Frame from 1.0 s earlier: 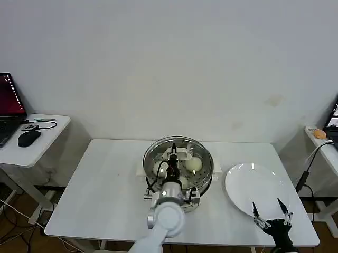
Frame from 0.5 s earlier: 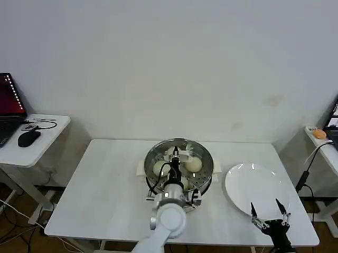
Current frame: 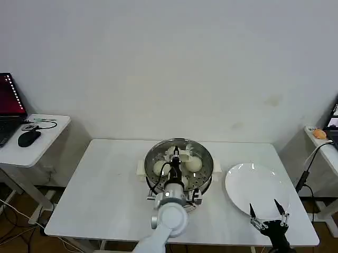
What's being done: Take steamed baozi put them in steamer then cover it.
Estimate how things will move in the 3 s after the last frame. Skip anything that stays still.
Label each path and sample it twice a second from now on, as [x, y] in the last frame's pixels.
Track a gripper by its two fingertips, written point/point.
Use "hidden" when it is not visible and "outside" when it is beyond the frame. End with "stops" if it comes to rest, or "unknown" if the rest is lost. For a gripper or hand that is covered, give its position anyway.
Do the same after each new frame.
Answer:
robot's left gripper: [181, 141]/[181, 155] [180, 143]/[181, 156] [178, 144]/[180, 158] [151, 148]/[163, 161] [91, 168]/[114, 172] [78, 191]/[102, 190] [79, 200]/[102, 199]
robot's right gripper: [252, 200]/[273, 197] [250, 201]/[271, 198] [249, 202]/[270, 198] [249, 203]/[270, 199] [246, 204]/[267, 200] [242, 206]/[262, 201] [238, 209]/[258, 204]

